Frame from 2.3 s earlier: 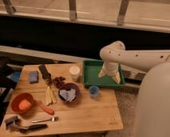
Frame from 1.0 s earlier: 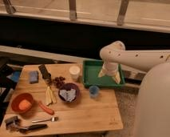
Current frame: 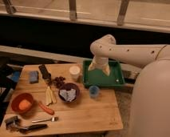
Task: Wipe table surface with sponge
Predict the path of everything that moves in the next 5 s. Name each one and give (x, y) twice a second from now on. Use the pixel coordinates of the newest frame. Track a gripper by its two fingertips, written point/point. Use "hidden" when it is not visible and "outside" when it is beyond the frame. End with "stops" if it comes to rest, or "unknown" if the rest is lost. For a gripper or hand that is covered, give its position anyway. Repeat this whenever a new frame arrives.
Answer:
robot's right gripper: (92, 69)/(110, 74) (75, 62)/(94, 66) (75, 62)/(93, 65) (64, 63)/(82, 64) (46, 65)/(65, 63) (46, 65)/(65, 63) (33, 66)/(52, 63) (16, 71)/(37, 65) (14, 73)/(34, 68) (12, 74)/(32, 68) (11, 79)/(29, 73)

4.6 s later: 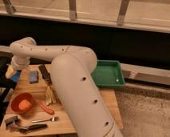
blue sponge: (34, 77) (34, 77) (34, 77) (34, 77) (34, 77) (34, 77) (34, 77) (32, 78) (31, 79) (30, 81) (31, 81)
black-handled utensil: (45, 74) (45, 74) (45, 74) hidden hidden hidden hidden hidden (49, 72) stops
robot's right gripper: (11, 75)/(30, 69) (13, 81)/(31, 74) (19, 79)/(37, 73) (21, 78)/(39, 73) (25, 80)/(42, 74) (29, 79)/(45, 75) (29, 79)/(45, 75) (27, 79)/(41, 76) (32, 78)/(36, 77) (33, 78)/(34, 78) (36, 78)/(37, 78)

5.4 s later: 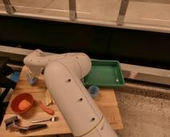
blue sponge: (32, 79) (28, 82) (34, 84) (36, 79) (29, 83) (36, 82) (35, 82) (30, 83) (32, 85) (31, 85) (29, 84)
black-handled utensil: (49, 71) (49, 71) (51, 69) (50, 69) (49, 69) (51, 68) (51, 68) (49, 68) stops
robot's right gripper: (36, 76)/(37, 76) (33, 78)/(34, 78) (39, 81)/(40, 80) (40, 75)/(41, 75) (33, 80)/(34, 80) (40, 82)/(41, 81) (42, 75)/(43, 75) (34, 80)/(35, 79) (35, 83)/(36, 83) (39, 76)/(40, 76) (34, 78)/(35, 78)

